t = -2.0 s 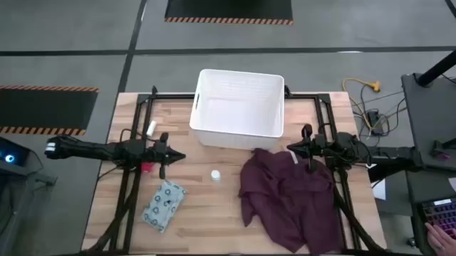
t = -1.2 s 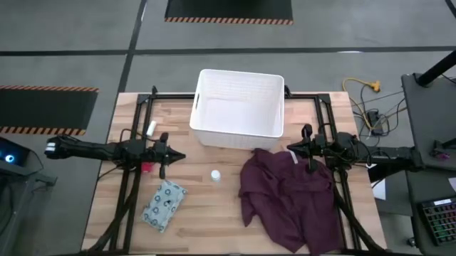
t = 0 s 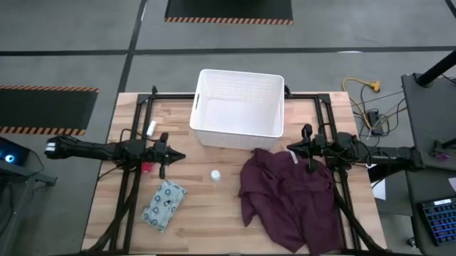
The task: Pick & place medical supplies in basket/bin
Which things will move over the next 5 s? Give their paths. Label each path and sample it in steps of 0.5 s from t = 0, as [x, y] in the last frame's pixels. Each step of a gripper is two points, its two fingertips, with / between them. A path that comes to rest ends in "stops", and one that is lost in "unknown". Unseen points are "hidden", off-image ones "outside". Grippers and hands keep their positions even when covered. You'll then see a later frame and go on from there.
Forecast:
left gripper: [186, 156]/[186, 157] [186, 155]/[186, 157] [186, 154]/[187, 156] [188, 154]/[190, 158] [190, 155]/[193, 161] [191, 166]/[187, 175] [185, 188]/[170, 200] [179, 196]/[161, 209] [176, 198]/[161, 209] [173, 201]/[164, 208] [170, 201]/[164, 205]
right gripper: [286, 146]/[286, 148] [286, 145]/[286, 147] [286, 142]/[286, 144] [287, 140]/[287, 141] [287, 137]/[287, 138] stops

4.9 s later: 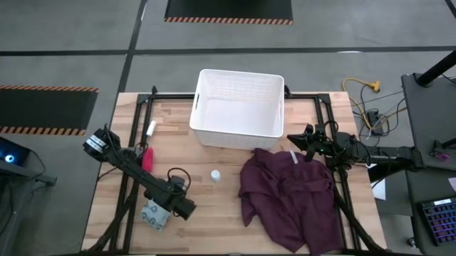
light blue patterned pouch: [163, 203] [165, 206] [165, 205] [170, 199] [192, 155] [202, 95] [206, 102] [209, 110] [212, 118] stops
left gripper: [170, 201]/[165, 205] [173, 198]/[160, 207] [171, 201]/[166, 204] [175, 195]/[172, 198] [195, 163]/[194, 166] [209, 102]/[209, 105] [211, 106]/[211, 110] [213, 111]/[213, 115] [215, 116]/[215, 119] [217, 112]/[217, 115] [216, 105]/[221, 114]

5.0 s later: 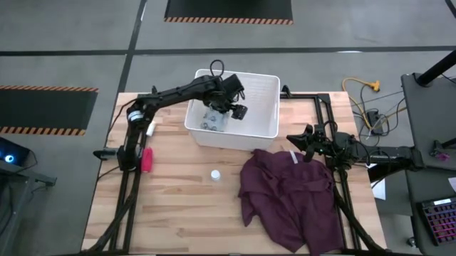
white pill bottle: [215, 176] [215, 176] [215, 176] [215, 176] hidden hidden [215, 176] [215, 176] [222, 174] [241, 156] hidden
left gripper: [216, 105]/[221, 114] [214, 101]/[221, 112] [223, 110]/[227, 125] [224, 152]/[221, 169] [217, 165]/[211, 182] [215, 167]/[210, 183] [214, 168]/[210, 183] [216, 170]/[213, 182] [223, 170]/[220, 179] [238, 139]/[237, 148] [220, 88]/[224, 96]
right gripper: [286, 137]/[286, 138] [286, 137]/[286, 138] [286, 138]/[286, 140] [285, 145]/[285, 146] stops

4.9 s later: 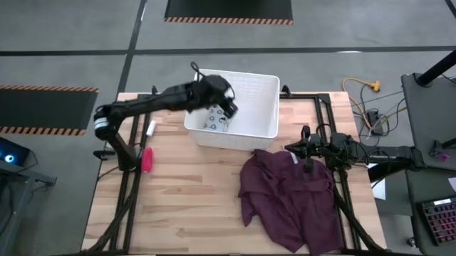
pink bandage roll: [147, 159] [147, 159] [147, 159] [147, 159] [147, 159] [147, 159] [147, 159] [147, 159] [147, 159] [152, 160] [159, 162]
left gripper: [222, 88]/[225, 96] [215, 90]/[219, 98] [209, 90]/[214, 100] [205, 90]/[211, 105] [186, 110]/[190, 126] [168, 126]/[168, 142] [156, 139]/[154, 155] [154, 144]/[152, 160] [149, 151]/[152, 164] [151, 155]/[157, 164] [156, 158]/[164, 163]

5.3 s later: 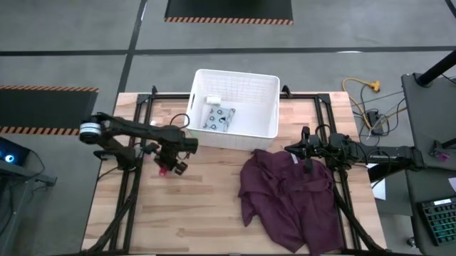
pink bandage roll: [162, 163] [188, 148] [214, 134] [235, 124] [237, 134] stops
left gripper: [158, 159]/[167, 163] [181, 142]/[188, 149] [204, 124]/[208, 135] [213, 107]/[215, 121] [171, 97]/[177, 109] [154, 108]/[164, 117] [148, 119]/[159, 126] [146, 124]/[157, 130] [147, 126]/[157, 130] [150, 127]/[156, 129] [149, 124]/[155, 127]

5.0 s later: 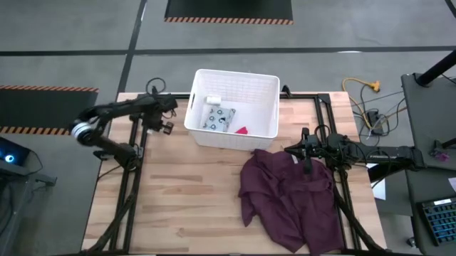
white gauze roll: [152, 126] [163, 89] [199, 85] [238, 78] [247, 119] hidden [237, 108] stops
left gripper: [149, 124]/[155, 127] [160, 89]/[164, 92] [202, 85]/[202, 88] [241, 81]/[241, 84] [247, 73]/[252, 82] [252, 116]/[251, 124] [207, 137]/[207, 140] [183, 152]/[183, 153] [177, 147]/[177, 148] [180, 147]/[180, 149] [183, 150]/[183, 151]

